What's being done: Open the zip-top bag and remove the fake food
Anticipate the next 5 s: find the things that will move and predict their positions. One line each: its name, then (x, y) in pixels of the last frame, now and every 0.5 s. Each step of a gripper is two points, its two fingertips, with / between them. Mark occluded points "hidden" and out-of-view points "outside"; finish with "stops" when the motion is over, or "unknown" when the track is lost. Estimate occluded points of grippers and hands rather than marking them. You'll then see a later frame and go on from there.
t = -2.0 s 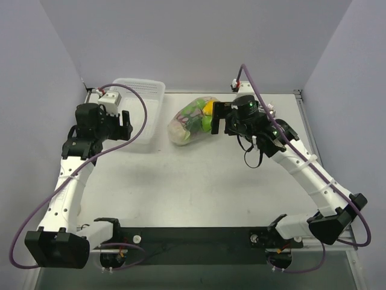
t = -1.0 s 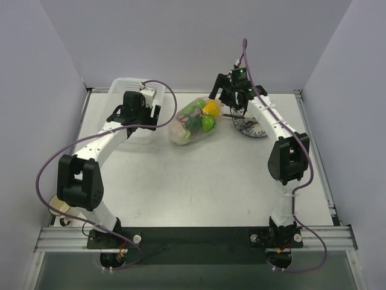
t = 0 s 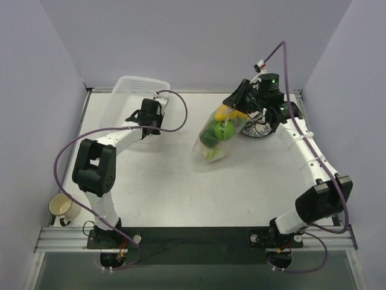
clear zip-top bag of fake food: (219, 132) (236, 138) (237, 136) (240, 136) (240, 136) (240, 136) (239, 135) (242, 118) (243, 110) (241, 121) (229, 147)
white plastic basket: (135, 109) (167, 124) (171, 156) (167, 159) (167, 159) (167, 159) (180, 164) (203, 170) (216, 172) (219, 172) (224, 171)
yellow fake pear: (235, 114) (238, 123) (235, 117) (237, 115) (237, 115) (235, 115) (233, 115) (236, 98) (238, 89) (235, 102) (222, 127)
robot's left gripper: (154, 128)/(158, 129) (173, 149)/(176, 151) (175, 190)/(187, 201) (153, 120)/(169, 129) (137, 138)/(153, 142) (117, 143)/(134, 146) (134, 156)/(150, 163) (147, 165)/(161, 174) (161, 169)/(173, 181) (158, 152)/(173, 162) (168, 137)/(183, 146)
robot's right gripper: (224, 102)/(225, 103) (248, 95)/(249, 96) (254, 84)/(255, 84) (240, 112)/(260, 118) (243, 108)/(262, 114) (241, 100)/(252, 106) (243, 97)/(244, 97) (239, 85)/(240, 85) (242, 68)/(242, 68) (244, 86)/(244, 86) (234, 114)/(235, 114)

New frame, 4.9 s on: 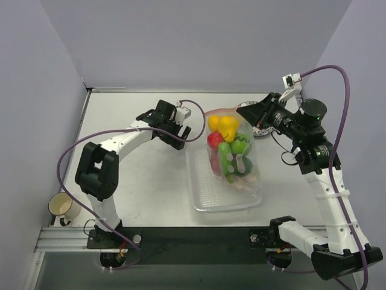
clear zip-top bag of fake food: (232, 149) (217, 140) (152, 145) (143, 134) (144, 149) (150, 143) (147, 151) (147, 146) (135, 145) (143, 146) (150, 151)
yellow fake pear: (228, 128) (204, 125) (143, 125) (129, 126) (134, 142) (138, 134) (138, 140) (137, 137) (130, 140) (137, 140) (144, 145)
robot's left gripper: (168, 139)/(183, 148) (120, 115)/(132, 111) (110, 124)/(112, 123) (99, 129)/(98, 123) (129, 122)/(131, 131) (128, 116)/(130, 126) (139, 114)/(140, 126) (140, 120)/(140, 120) (134, 122)/(134, 122) (141, 124)/(141, 124) (149, 128)/(149, 128)
robot's right gripper: (238, 109)/(239, 109) (205, 109)/(205, 109) (145, 105)/(146, 104) (126, 113)/(127, 113) (136, 122)/(137, 122) (139, 117)/(139, 117) (139, 118)/(139, 118) (141, 115)/(141, 115) (151, 126)/(158, 119) (165, 133)/(174, 117) (160, 133)/(160, 118)

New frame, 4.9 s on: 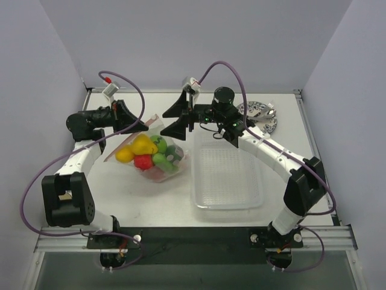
robot's left gripper: (149, 128)/(149, 128) (151, 129)/(151, 129) (150, 125)/(150, 125) (150, 125)/(150, 125) (150, 126)/(150, 126) (150, 126)/(150, 126) (150, 126)/(150, 126) (152, 125)/(150, 131) (155, 115)/(152, 123) (150, 119)/(148, 123) (152, 121)/(150, 127)
robot's right gripper: (161, 132)/(162, 117) (156, 123)/(154, 118) (161, 127)/(160, 124) (160, 129)/(160, 126) (157, 123)/(157, 117) (155, 124)/(155, 119) (153, 130)/(153, 126) (153, 132)/(153, 132) (150, 141)/(150, 141) (151, 137)/(151, 137) (150, 136)/(150, 136)

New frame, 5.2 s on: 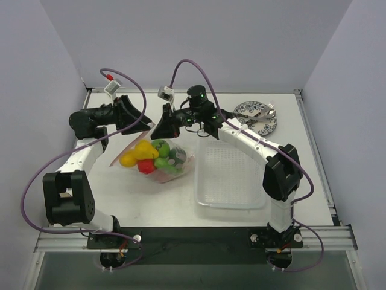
clear zip-top bag of fake food: (154, 156) (154, 155) (153, 154) (152, 153) (150, 152) (150, 152) (151, 153) (152, 152) (155, 145) (150, 141) (145, 130)
yellow fake pear: (145, 151) (145, 150) (145, 148) (143, 147) (140, 145) (140, 146) (142, 146) (142, 145) (145, 139) (144, 135) (143, 124)
robot's left gripper: (152, 122)/(150, 127) (152, 124)/(152, 126) (154, 125)/(154, 125) (147, 121)/(147, 121) (141, 123)/(141, 124) (147, 126)/(147, 126) (148, 126)/(148, 127) (148, 126)/(148, 126) (142, 124)/(142, 125) (130, 125)/(131, 126) (104, 131)/(105, 132)
robot's right gripper: (150, 137)/(150, 137) (150, 136)/(150, 136) (150, 134)/(150, 134) (147, 131)/(147, 131) (149, 128)/(150, 123) (149, 125)/(148, 118) (150, 131)/(150, 131) (151, 129)/(151, 129) (155, 118)/(155, 118) (158, 112)/(158, 112) (164, 103)/(164, 103)

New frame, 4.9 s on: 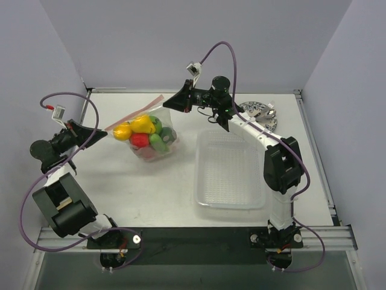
clear zip-top bag of fake food: (145, 130) (145, 127) (131, 115) (135, 125) (152, 158) (149, 168) (148, 173) stops
yellow fake pear: (143, 124) (142, 118) (136, 105) (146, 118) (166, 148) (174, 158) (184, 165) (190, 175) stops
robot's left gripper: (105, 131)/(106, 132) (107, 134)/(108, 134) (99, 91)/(99, 92) (119, 86)/(119, 86) (134, 151)/(134, 151) (119, 132)/(121, 134) (123, 147)/(124, 147) (141, 63)/(139, 75) (170, 49)/(165, 82) (131, 21)/(143, 47) (57, 34)/(92, 51)
robot's right gripper: (164, 103)/(164, 103) (161, 100)/(161, 100) (160, 94)/(160, 94) (160, 112)/(161, 112) (164, 132)/(167, 128) (170, 156)/(184, 143) (186, 152)/(202, 140) (182, 163)/(197, 151) (176, 159)/(190, 146) (170, 163)/(183, 148) (173, 166)/(186, 150)

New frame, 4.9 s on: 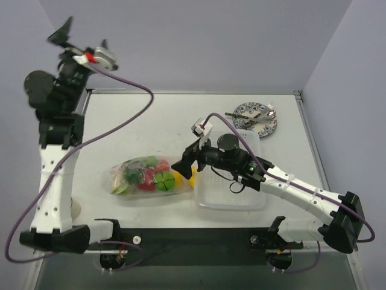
clear zip-top bag of fake food: (148, 175) (148, 175) (148, 175) (147, 174) (141, 170) (137, 167) (136, 170) stops
white plastic basket: (230, 169) (230, 169) (230, 169) (230, 169) (230, 169) (230, 169) (232, 168) (236, 166) (234, 166) (231, 165) (237, 162)
yellow fake pear: (191, 175) (191, 175) (191, 175) (190, 177) (188, 189) (188, 208) (203, 214) (210, 215) stops
robot's left gripper: (78, 16)/(110, 39) (86, 150)/(107, 153) (99, 168)/(112, 172) (108, 181)/(110, 182) (105, 156)/(105, 156) (109, 134)/(109, 134) (107, 142)/(107, 142) (107, 142)/(107, 142) (107, 143)/(107, 143) stops
robot's right gripper: (172, 165)/(185, 149) (182, 167)/(196, 152) (187, 166)/(202, 152) (189, 164)/(203, 151) (190, 168)/(205, 155) (177, 183)/(190, 167) (181, 213)/(185, 191) (195, 221)/(204, 200) (198, 222)/(209, 203) (180, 215)/(192, 196) (188, 219)/(201, 202)

